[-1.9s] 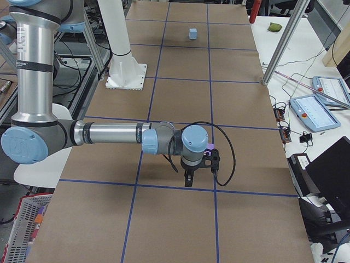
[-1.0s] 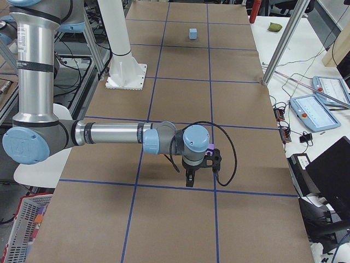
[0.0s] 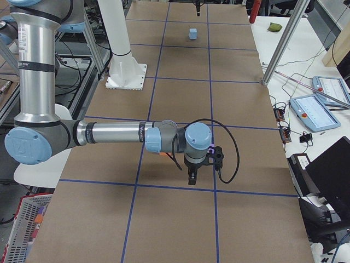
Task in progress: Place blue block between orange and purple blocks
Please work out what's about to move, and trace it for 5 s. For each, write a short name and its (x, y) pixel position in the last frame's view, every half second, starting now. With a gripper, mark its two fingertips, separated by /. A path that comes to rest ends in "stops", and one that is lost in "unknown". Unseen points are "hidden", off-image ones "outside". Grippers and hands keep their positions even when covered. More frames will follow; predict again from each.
light blue block: (193, 34) (193, 34) (193, 34) (193, 35) (194, 39) (195, 44) (195, 51) (194, 66) (192, 76) stops
robot's left gripper: (197, 12)/(197, 17) (193, 25)/(194, 30) (192, 29)/(193, 34) (192, 32)/(192, 37) (190, 33)/(190, 36) (193, 35)/(194, 38) (195, 52)/(196, 56) (195, 69)/(196, 73) (191, 76)/(192, 80) (191, 72)/(192, 79) (199, 54)/(201, 60)
robot's right gripper: (192, 161)/(191, 180) (193, 160)/(192, 180) (193, 160)/(193, 179) (195, 159)/(194, 178) (198, 156)/(198, 175) (201, 152)/(202, 171) (201, 152)/(202, 170) (202, 148)/(204, 167) (210, 131)/(211, 149) (217, 98)/(216, 114) (210, 66)/(209, 78)

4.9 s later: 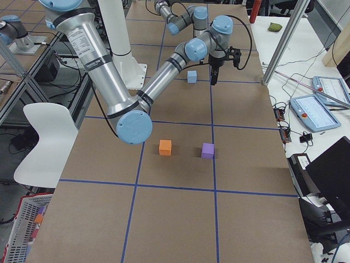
light blue block: (192, 77) (192, 77) (192, 77) (192, 77) (192, 77) (196, 82) (201, 89) (206, 95) (202, 111) (197, 128) (192, 145)
robot's left gripper: (198, 59)/(200, 65) (200, 37)/(200, 43) (202, 26)/(202, 32) (203, 24)/(203, 30) (203, 23)/(203, 29) (205, 15)/(204, 21) (205, 1)/(203, 6) outside/(202, 1) stops
robot's right gripper: (213, 70)/(212, 84) (200, 57)/(199, 68) (195, 63)/(195, 71) (193, 70)/(193, 78) (192, 73)/(193, 81) (193, 72)/(193, 77) (199, 72)/(199, 78) (207, 91)/(207, 98) (205, 122)/(205, 130) (198, 142)/(198, 150) (194, 143)/(193, 151)

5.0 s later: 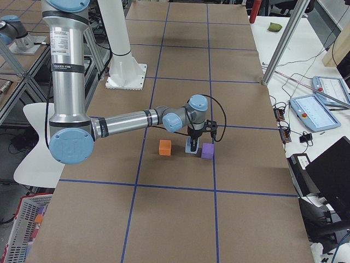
robot's left gripper: outside/(202, 1) outside/(201, 1) outside/(201, 1) outside/(202, 1) outside/(202, 1) outside/(202, 1) outside/(201, 0) outside outside stops
robot's right gripper: (194, 143)/(193, 151) (190, 142)/(190, 150) (189, 144)/(189, 152) (189, 143)/(189, 153) (190, 138)/(190, 150) (199, 127)/(199, 143) (198, 146)/(201, 164) (191, 168)/(194, 187) (190, 180)/(193, 199) (193, 171)/(195, 191) (190, 163)/(192, 182)

